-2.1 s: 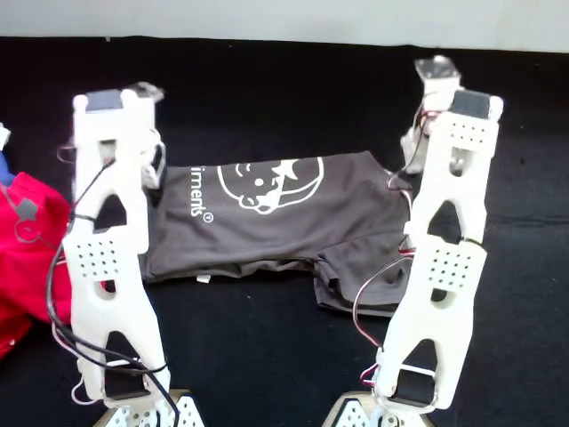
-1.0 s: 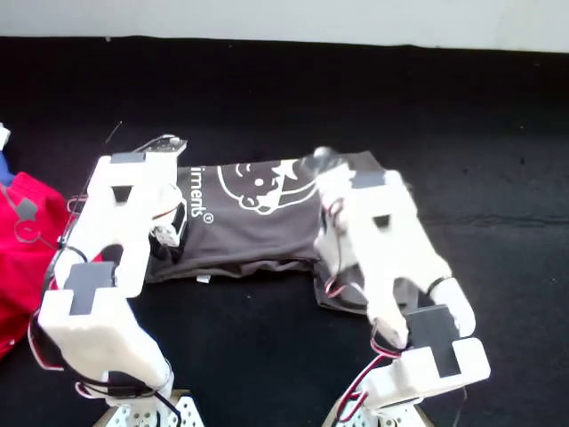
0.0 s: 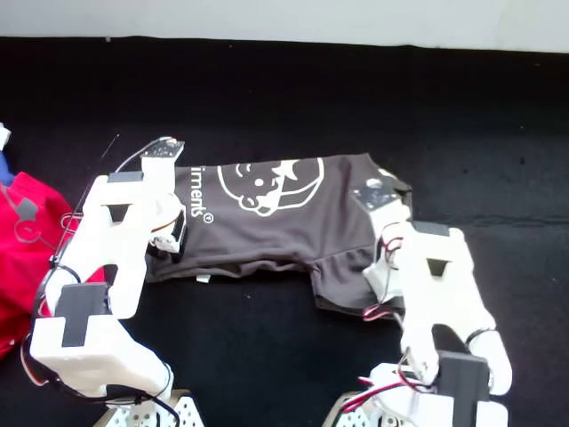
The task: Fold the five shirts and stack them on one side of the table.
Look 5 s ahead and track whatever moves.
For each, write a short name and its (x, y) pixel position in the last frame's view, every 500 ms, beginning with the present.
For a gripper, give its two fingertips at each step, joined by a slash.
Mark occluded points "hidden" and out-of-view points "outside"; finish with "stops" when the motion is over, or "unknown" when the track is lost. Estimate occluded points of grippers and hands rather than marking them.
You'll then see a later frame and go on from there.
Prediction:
dark gray printed shirt: (280, 222) (280, 222) (280, 222) (280, 222) (280, 221) (278, 218) (275, 215) (273, 211) stops
right gripper: (389, 294)/(400, 290) (378, 299)/(397, 288) (366, 308)/(391, 292) (366, 306)/(383, 296) (378, 281)/(387, 276) (385, 250)/(394, 246) (389, 218)/(398, 215) (393, 187)/(402, 185) (367, 189)/(376, 187) (333, 201)/(343, 198) (328, 196)/(341, 193)

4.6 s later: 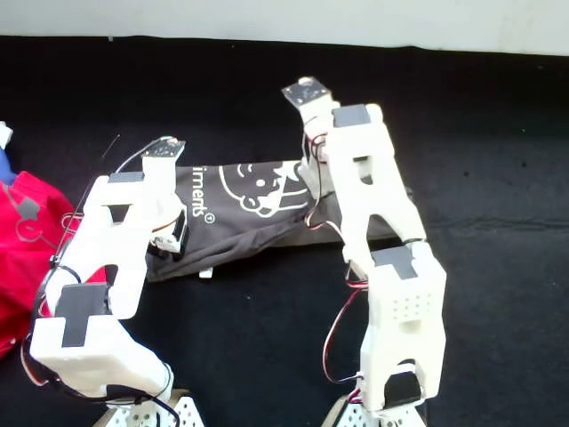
dark gray printed shirt: (271, 211) (271, 211) (271, 211) (271, 211) (271, 211) (272, 211) (273, 212) (263, 213) (231, 217) (268, 211) (286, 210)
left gripper: (177, 262)/(168, 260) (177, 262)/(168, 260) (175, 259)/(166, 257) (164, 244)/(156, 244) (160, 234)/(152, 235) (170, 232)/(153, 235) (182, 234)/(153, 241) (163, 235)/(154, 237) (127, 222)/(119, 224) (226, 205)/(218, 203) (290, 204)/(282, 200)
right gripper: (326, 203)/(336, 200) (328, 194)/(342, 191) (336, 195)/(354, 191) (364, 231)/(386, 228) (383, 263)/(407, 261) (391, 280)/(416, 278) (408, 288)/(432, 288) (423, 314)/(447, 318) (410, 330)/(435, 333) (412, 328)/(438, 332) (413, 327)/(439, 331)

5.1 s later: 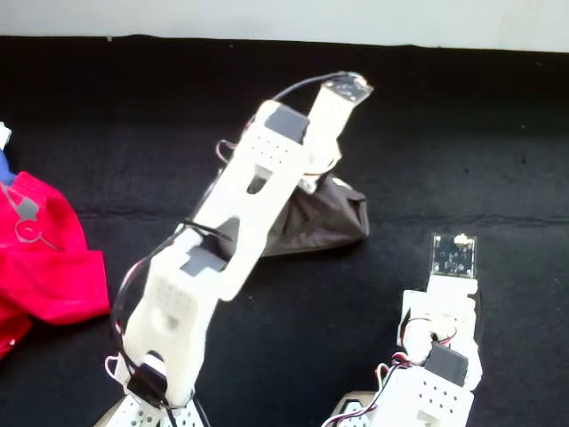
left gripper: (298, 206)/(290, 202) (328, 202)/(319, 197) (344, 206)/(326, 196) (294, 173)/(277, 168) (299, 199)/(283, 194) (288, 182)/(272, 177) (281, 206)/(268, 201) (299, 191)/(289, 186) (306, 180)/(297, 176) (322, 206)/(313, 201) (339, 224)/(331, 217)

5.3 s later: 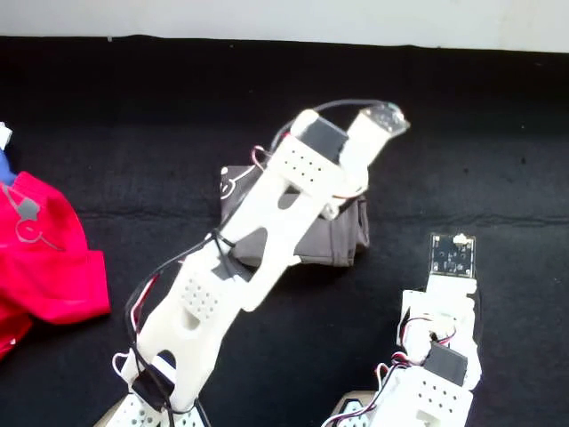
left gripper: (325, 222)/(316, 215) (333, 208)/(324, 202) (342, 195)/(333, 189) (309, 186)/(297, 181) (276, 176)/(261, 172) (240, 181)/(227, 178) (223, 187)/(212, 184) stops
right gripper: (413, 327)/(439, 331) (413, 327)/(439, 331) (413, 327)/(439, 331) (413, 327)/(439, 331) (413, 327)/(439, 331) (416, 327)/(442, 331) (388, 294)/(414, 294) (340, 239)/(367, 233) (325, 244)/(345, 238) (366, 252)/(380, 250) (368, 214)/(391, 212)

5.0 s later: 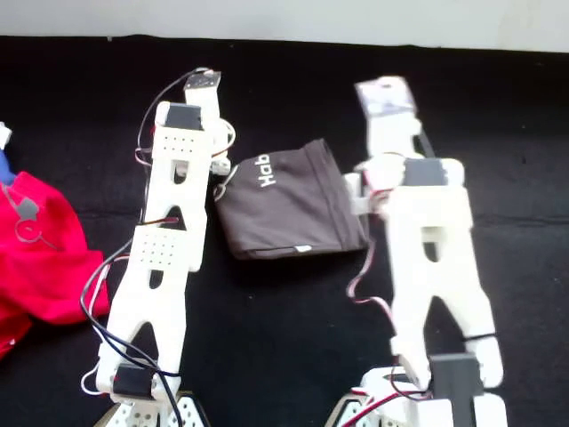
dark gray printed shirt: (291, 204) (296, 206) (302, 208) (306, 209) (306, 206) (307, 205) (307, 206) (307, 206) (307, 206) (306, 202) (316, 193)
left gripper: (219, 189)/(209, 188) (207, 184)/(197, 183) (195, 178)/(186, 178) (185, 174)/(177, 173) stops
right gripper: (368, 214)/(391, 212) (362, 207)/(385, 205) (357, 200)/(378, 198) (350, 195)/(370, 192) (339, 193)/(359, 189) (319, 201)/(338, 195) (261, 243)/(279, 233) (296, 207)/(315, 199) (320, 200)/(341, 196) (327, 204)/(343, 202) (343, 198)/(354, 197)

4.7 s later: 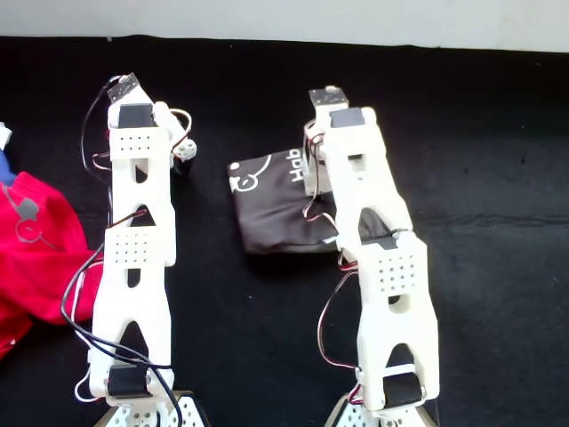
dark gray printed shirt: (306, 199) (324, 189) (435, 162) (459, 155) stops
right gripper: (328, 204)/(339, 202) (353, 195)/(364, 193) (463, 176)/(474, 178) (485, 176)/(498, 179) (484, 174)/(505, 178) (475, 159)/(498, 164) (398, 176)/(419, 177) (412, 163)/(434, 164) (411, 161)/(432, 162) (385, 188)/(407, 187) (354, 223)/(376, 220)

